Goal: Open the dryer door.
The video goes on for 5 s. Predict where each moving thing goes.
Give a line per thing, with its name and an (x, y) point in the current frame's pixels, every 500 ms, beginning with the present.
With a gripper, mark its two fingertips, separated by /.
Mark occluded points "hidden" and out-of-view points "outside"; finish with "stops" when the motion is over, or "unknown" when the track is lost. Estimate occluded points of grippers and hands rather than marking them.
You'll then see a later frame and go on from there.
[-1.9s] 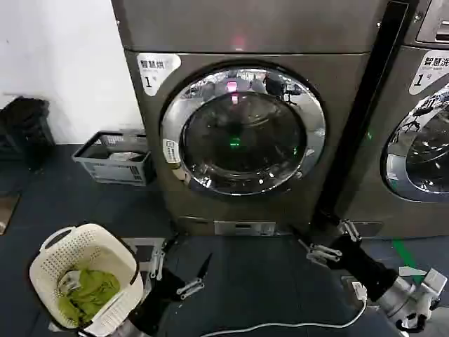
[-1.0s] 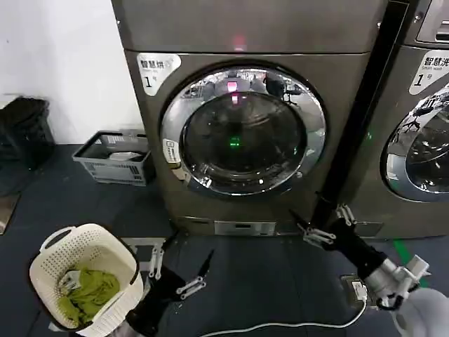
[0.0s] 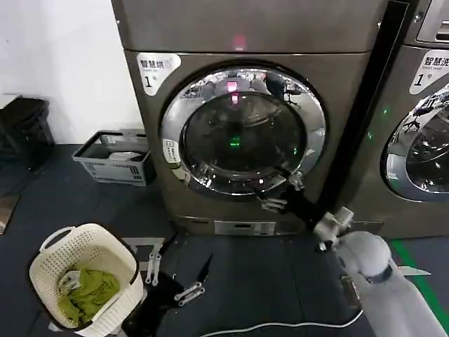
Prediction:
round glass dryer door with chrome rim: (243, 132) (243, 132) (243, 132) (243, 132) (243, 132) (243, 132) (243, 132) (243, 132) (242, 133) (241, 140) (241, 151)
left gripper: (177, 233)/(213, 253) (177, 234)/(213, 254) (177, 235)/(212, 256) (176, 235)/(212, 255) (175, 235)/(211, 255) (173, 235)/(209, 255) (172, 235)/(208, 256) (169, 235)/(205, 256) (165, 232)/(201, 252) (145, 224)/(181, 244) (101, 212)/(140, 230)
right gripper: (248, 185)/(274, 166) (231, 177)/(255, 159) (212, 170)/(234, 152) (199, 166)/(222, 147) (191, 164)/(213, 146) (183, 163)/(205, 146) (175, 161)/(196, 145) (169, 165)/(188, 144) (167, 177)/(183, 153) (169, 200)/(182, 171) (178, 222)/(185, 188)

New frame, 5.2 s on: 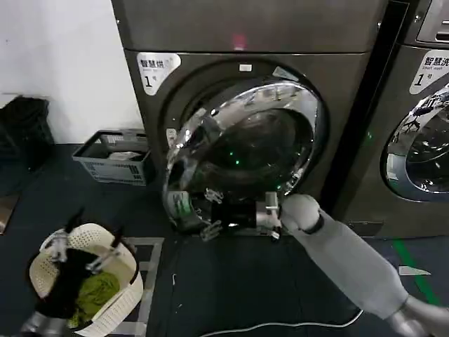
round glass dryer door with chrome rim: (241, 155) (249, 169) (258, 179) (266, 184) (295, 197) (345, 209) (385, 207) (401, 194) (404, 180) (403, 168) (403, 170)
left gripper: (83, 208)/(123, 225) (73, 190)/(113, 204) (133, 178)/(161, 203) (189, 173)/(212, 205) (238, 173)/(260, 210) (279, 172)/(297, 209) (326, 175)/(337, 216) (359, 174)/(370, 210) (363, 173)/(373, 206) (377, 185)/(389, 221) (345, 220)/(356, 263)
right gripper: (182, 231)/(186, 194) (208, 260)/(206, 216) (247, 268)/(248, 221) (316, 263)/(328, 221) (368, 270)/(387, 230) outside outside outside outside outside outside

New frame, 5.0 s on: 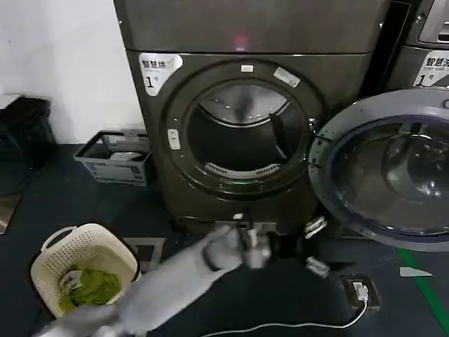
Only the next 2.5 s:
left gripper: (345, 220)/(356, 263) (278, 289)/(263, 314) (175, 275)/(160, 288) (131, 260)/(112, 271) (111, 254)/(91, 264) (109, 257)/(90, 267)

